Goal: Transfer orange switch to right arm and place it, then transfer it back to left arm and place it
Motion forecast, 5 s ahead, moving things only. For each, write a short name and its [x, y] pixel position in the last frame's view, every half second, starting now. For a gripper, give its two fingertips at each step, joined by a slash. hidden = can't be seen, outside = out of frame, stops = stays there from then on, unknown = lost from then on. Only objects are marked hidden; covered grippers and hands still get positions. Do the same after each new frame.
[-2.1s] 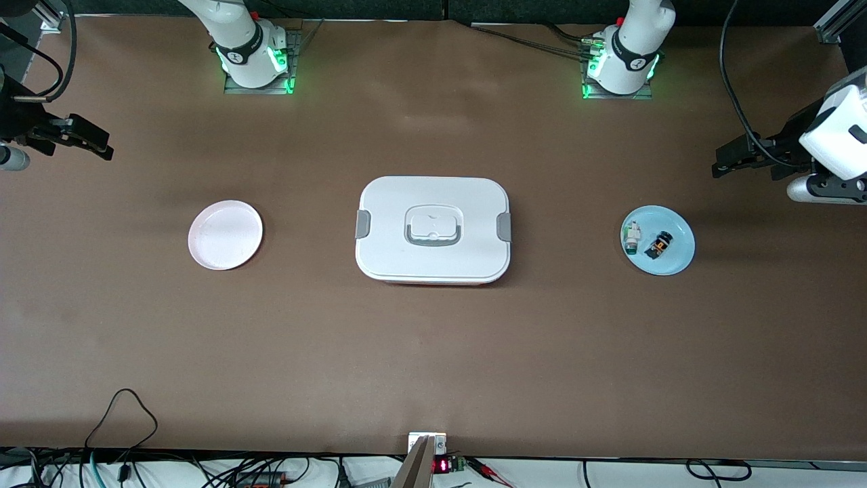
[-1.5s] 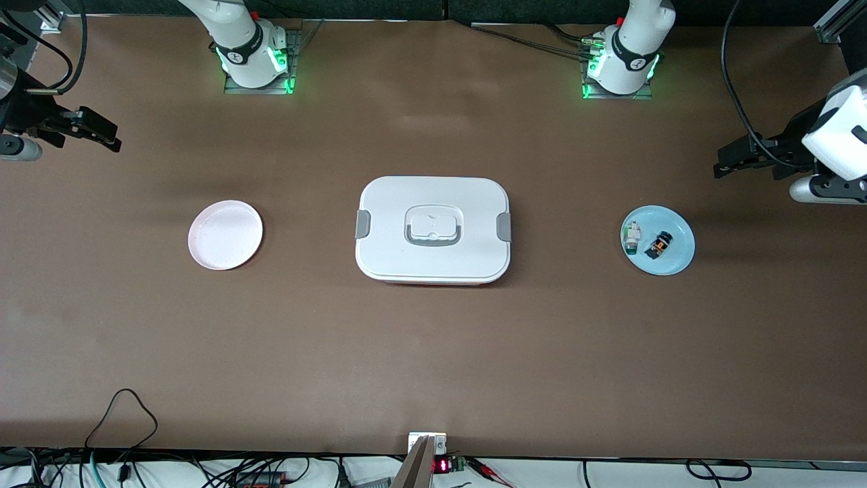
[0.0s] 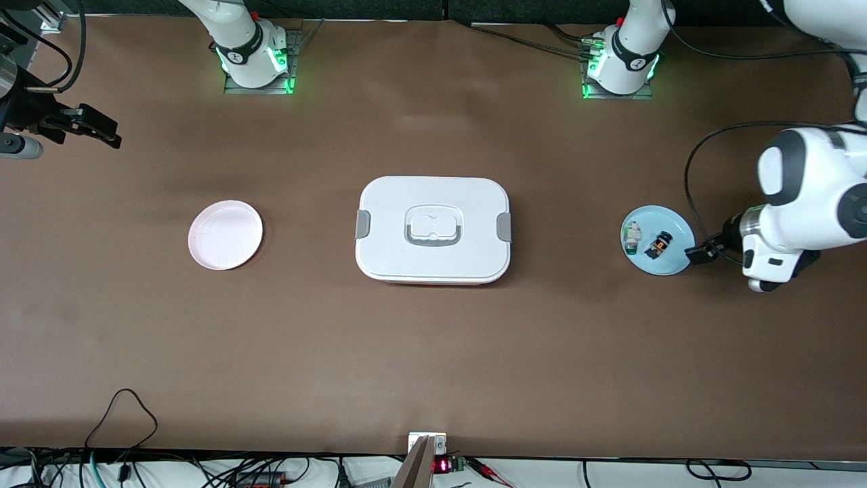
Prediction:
orange and black switch: [658, 245] [658, 245] [658, 245] [658, 245] [658, 245] [656, 243] [644, 234] [621, 216] [557, 159] [495, 101] [459, 101]
robot's left gripper: [689, 252]/[722, 230] [669, 259]/[694, 235] [657, 255]/[679, 233] [650, 256]/[672, 234] [648, 256]/[669, 235] [646, 256]/[662, 240] [650, 255]/[668, 239] [618, 218]/[643, 201] [545, 162]/[570, 141] [478, 107]/[501, 77] [443, 122]/[460, 84]
robot's right gripper: [65, 139]/[116, 144] [65, 139]/[116, 144] [67, 139]/[118, 143] [64, 136]/[116, 140] [64, 136]/[116, 140] [63, 135]/[115, 140] [82, 136]/[130, 139] [133, 156]/[163, 157] [157, 144]/[183, 141] [186, 135]/[195, 122] [226, 159]/[223, 143]

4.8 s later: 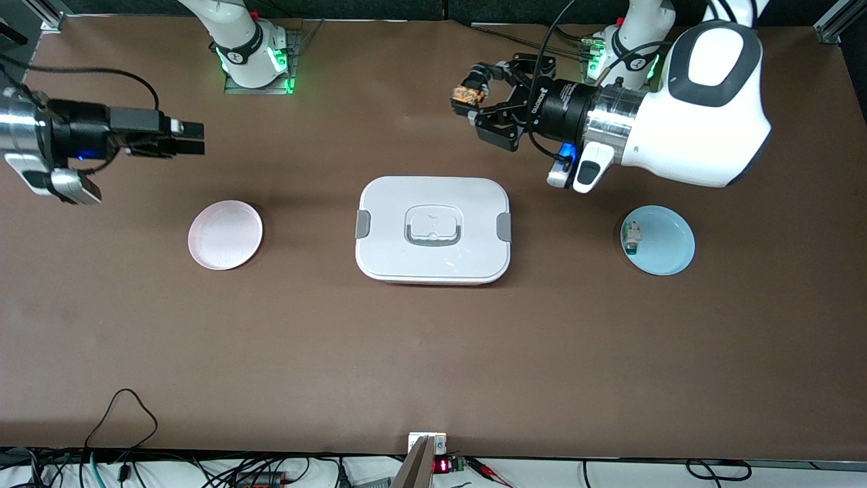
orange and black switch: [470, 89] [443, 118] [421, 123] [402, 123] stops
robot's left gripper: [455, 106]/[475, 71] [430, 138]/[444, 98] [410, 143]/[421, 101] [393, 143]/[403, 102] stops
robot's right gripper: [207, 149]/[207, 134] [268, 158]/[266, 137] [288, 148]/[274, 124] [338, 172]/[327, 150] [368, 167]/[356, 145] [388, 152]/[380, 128] [394, 145]/[387, 119] [410, 137]/[405, 111] [415, 131]/[412, 113] stops

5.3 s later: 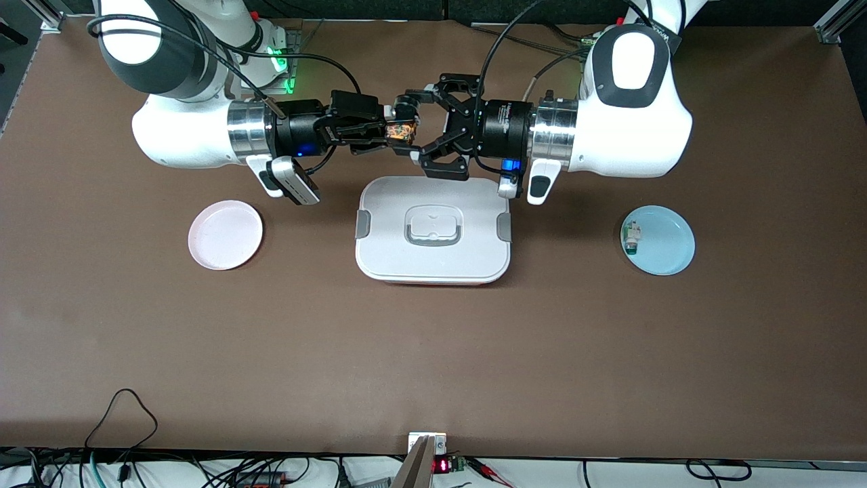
orange and black switch: [401, 123] [398, 125] [377, 138] [329, 159] [264, 192] [220, 205] [201, 218] [214, 224] [219, 227] stops
robot's left gripper: [394, 146]/[405, 98] [397, 151]/[409, 95] [397, 152]/[409, 96] [406, 143]/[429, 104] [461, 124]/[504, 118] [521, 141]/[570, 144] [573, 153]/[624, 151] [626, 160]/[678, 155] [672, 167]/[724, 162] [675, 160]/[726, 156] [681, 162]/[732, 157]
robot's right gripper: [416, 127]/[415, 115] [415, 128]/[413, 117] [391, 146]/[390, 135] [336, 166]/[339, 154] [268, 197]/[275, 185] [211, 208]/[218, 194] [196, 232]/[201, 217] [212, 236]/[215, 223] [218, 234]/[222, 222] [220, 238]/[223, 226] [209, 250]/[219, 223]

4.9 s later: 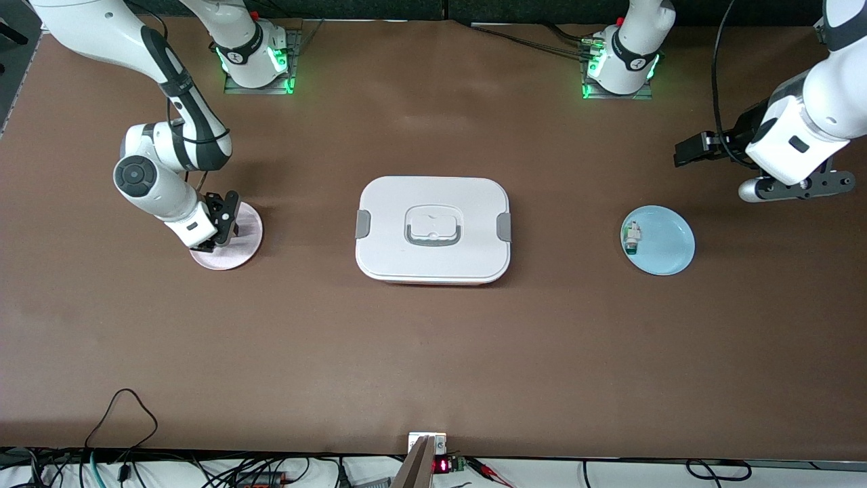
robot's left gripper: [677, 161]/[729, 156] [684, 163]/[736, 157] [687, 163]/[738, 158] [713, 168]/[766, 168] [730, 173]/[786, 178] [757, 176]/[812, 178] [762, 170]/[819, 173] [761, 158]/[818, 160] [759, 164]/[817, 169] [753, 171]/[809, 176] [748, 182]/[803, 187]
robot's right gripper: [216, 245]/[223, 223] [182, 254]/[203, 219] [148, 243]/[184, 211] [134, 203]/[183, 195] [66, 188]/[124, 189] [24, 177]/[81, 185] [58, 194]/[112, 198] [76, 179]/[126, 182] [66, 176]/[118, 179] [58, 186]/[111, 189] [55, 188]/[109, 191]

